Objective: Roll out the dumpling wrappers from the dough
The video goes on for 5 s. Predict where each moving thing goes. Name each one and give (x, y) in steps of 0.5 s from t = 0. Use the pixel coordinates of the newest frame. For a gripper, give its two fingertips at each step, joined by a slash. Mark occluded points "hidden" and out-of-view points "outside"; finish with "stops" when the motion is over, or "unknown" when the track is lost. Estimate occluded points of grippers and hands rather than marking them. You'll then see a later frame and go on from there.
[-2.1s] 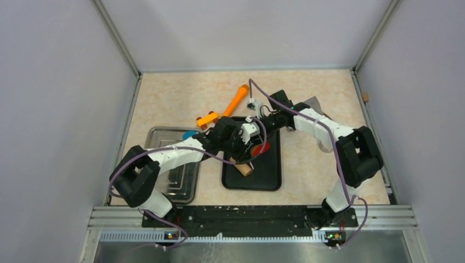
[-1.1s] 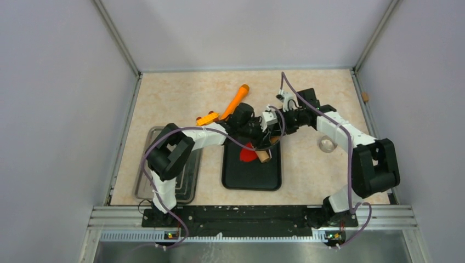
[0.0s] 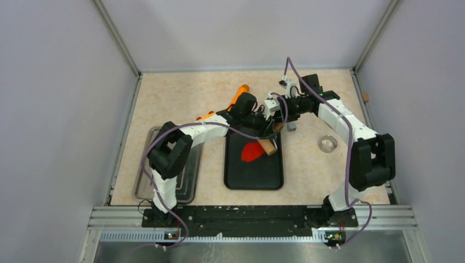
wooden roller: (274, 137) (264, 139) (252, 147) (255, 147) (271, 141) (266, 145) (254, 152) (252, 150) (259, 140) (259, 138) (256, 135)
robot's left gripper: (274, 132)/(276, 136) (264, 135)/(266, 138) (252, 143)/(254, 146) (256, 142)/(259, 146) (270, 136)/(273, 139) (263, 140)/(266, 144) (251, 150)/(254, 153) (249, 147)/(252, 150) (259, 135)/(262, 138) (249, 150)/(249, 150) (242, 149)/(244, 152)
robot's right gripper: (272, 123)/(276, 122) (263, 125)/(266, 124) (250, 134)/(254, 133) (255, 133)/(258, 132) (269, 128)/(273, 126) (261, 132)/(264, 129) (250, 141)/(252, 138) (249, 139)/(252, 136) (260, 126)/(264, 124) (252, 125)/(255, 121) (248, 130)/(251, 127)

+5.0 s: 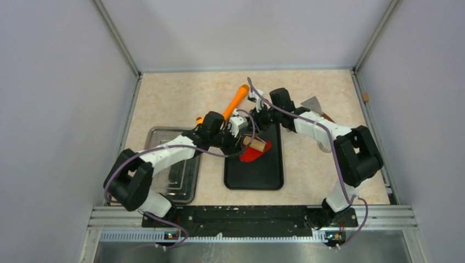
wooden roller: (256, 135) (265, 137) (269, 140) (272, 142) (274, 139) (276, 136) (276, 138) (276, 143) (275, 145) (275, 145) (278, 136)
black tray: (254, 153) (259, 157) (260, 158) (261, 159) (261, 159) (261, 159) (261, 159) (261, 159) (263, 160) (266, 161) (264, 167)
red dough: (256, 151) (260, 154) (262, 156) (263, 157) (263, 157) (263, 157) (263, 157) (263, 157) (264, 157) (266, 158) (262, 163)
robot's left gripper: (242, 150)/(244, 153) (253, 137)/(257, 142) (265, 134)/(269, 140) (268, 140)/(271, 146) (272, 136)/(276, 142) (264, 136)/(268, 143) (244, 129)/(251, 135) (253, 118)/(258, 124) (251, 120)/(255, 126) (250, 126)/(252, 128) (237, 136)/(238, 137)
robot's right gripper: (248, 130)/(250, 127) (257, 130)/(260, 127) (264, 135)/(268, 133) (269, 140)/(272, 139) (273, 138)/(276, 138) (280, 139)/(283, 138) (285, 121)/(285, 121) (291, 130)/(297, 128) (278, 138)/(288, 136) (267, 135)/(278, 133) (271, 128)/(272, 127)

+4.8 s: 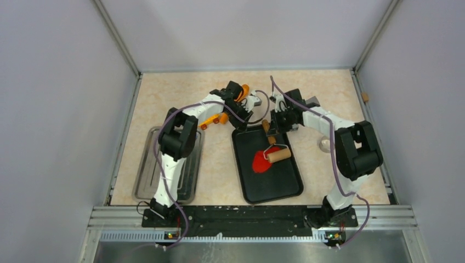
wooden roller: (274, 144) (282, 125) (281, 128) (282, 130) (284, 131) (284, 131) (284, 131) (285, 130) (281, 127) (274, 123) (268, 120)
black tray: (267, 163) (259, 168) (258, 145) (259, 140) (259, 140) (252, 157) (250, 162) (253, 154) (254, 150) stops
red dough: (266, 160) (256, 164) (255, 144) (256, 140) (256, 140) (250, 155) (248, 160) (250, 152) stops
grey plastic bolt: (289, 118) (290, 116) (292, 106) (292, 104) stops
robot's left gripper: (244, 130)/(245, 131) (218, 150)/(220, 150) (218, 151)/(218, 151) (217, 152)/(220, 152) (218, 138)/(225, 138) (214, 151)/(216, 151) (211, 150)/(216, 150) (216, 147)/(216, 147) (223, 116)/(238, 123) (277, 107)/(289, 124) (255, 101)/(273, 108)
robot's right gripper: (270, 134)/(271, 133) (283, 112)/(285, 113) (283, 115)/(285, 115) (283, 118)/(285, 118) (286, 117)/(288, 118) (286, 119)/(288, 119) (287, 119)/(289, 119) (289, 118)/(291, 119) (293, 114)/(295, 115) (297, 106)/(298, 106) (296, 107)/(310, 110)

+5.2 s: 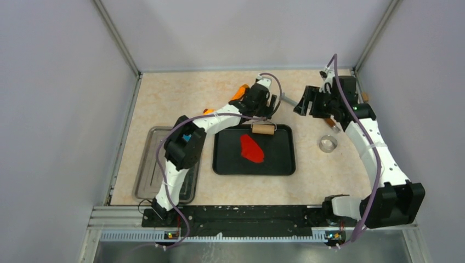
wooden roller: (264, 118) (262, 118) (260, 116) (260, 122) (262, 133) (263, 138) (266, 138) (267, 139) (265, 138) (266, 136) (272, 134)
robot's left gripper: (253, 107)/(269, 111) (256, 116)/(268, 118) (262, 117)/(266, 117) (267, 119)/(269, 122) (269, 136)/(270, 141) (271, 133)/(273, 138) (272, 135)/(274, 140) (272, 136)/(274, 141) (270, 136)/(271, 141) (266, 135)/(269, 140) (275, 128)/(277, 133)
robot's right gripper: (295, 109)/(310, 111) (298, 113)/(313, 114) (298, 113)/(314, 114) (288, 109)/(302, 110) (280, 118)/(290, 120) (281, 129)/(286, 131) (278, 128)/(283, 131) (275, 132)/(280, 133) (273, 133)/(276, 133) (269, 132)/(273, 132) (276, 125)/(280, 124)

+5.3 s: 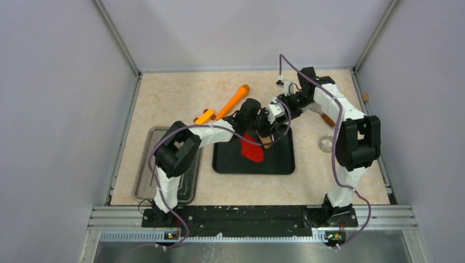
wooden roller: (275, 132) (267, 136) (257, 143) (251, 147) (263, 142) (257, 147) (255, 137) (259, 136) (254, 139) (257, 134) (257, 133)
robot's left gripper: (275, 127)/(278, 131) (268, 130)/(270, 135) (260, 139)/(262, 143) (250, 143)/(253, 148) (263, 138)/(266, 142) (259, 145)/(262, 149) (257, 133)/(260, 137) (261, 133)/(263, 137) (256, 137)/(258, 141) (251, 137)/(253, 141) (260, 131)/(262, 135)
robot's right gripper: (275, 124)/(279, 123) (269, 128)/(273, 127) (263, 136)/(265, 135) (253, 139)/(256, 138) (265, 135)/(267, 133) (262, 142)/(265, 140) (259, 129)/(261, 127) (264, 129)/(267, 128) (260, 134)/(262, 133) (254, 132)/(257, 132) (263, 127)/(266, 126)

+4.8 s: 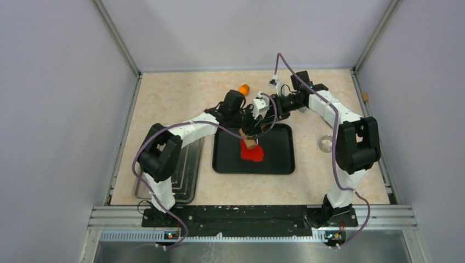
wooden roller: (259, 131) (256, 135) (253, 139) (258, 138) (266, 136) (274, 134) (260, 137) (248, 139) (241, 141) (274, 139) (308, 137)
robot's left gripper: (260, 128)/(263, 132) (254, 135)/(256, 139) (250, 139)/(253, 142) (266, 140)/(268, 144) (279, 136)/(280, 141) (277, 131)/(279, 135) (256, 133)/(258, 137) (250, 138)/(252, 141) (240, 143)/(243, 146) (233, 131)/(238, 142) (228, 132)/(234, 144)
robot's right gripper: (263, 123)/(266, 123) (257, 132)/(260, 131) (253, 134)/(256, 133) (268, 136)/(272, 136) (279, 132)/(283, 132) (275, 125)/(279, 123) (257, 128)/(261, 127) (251, 133)/(254, 131) (242, 136)/(244, 135) (291, 117)/(295, 117) (320, 134)/(325, 136)

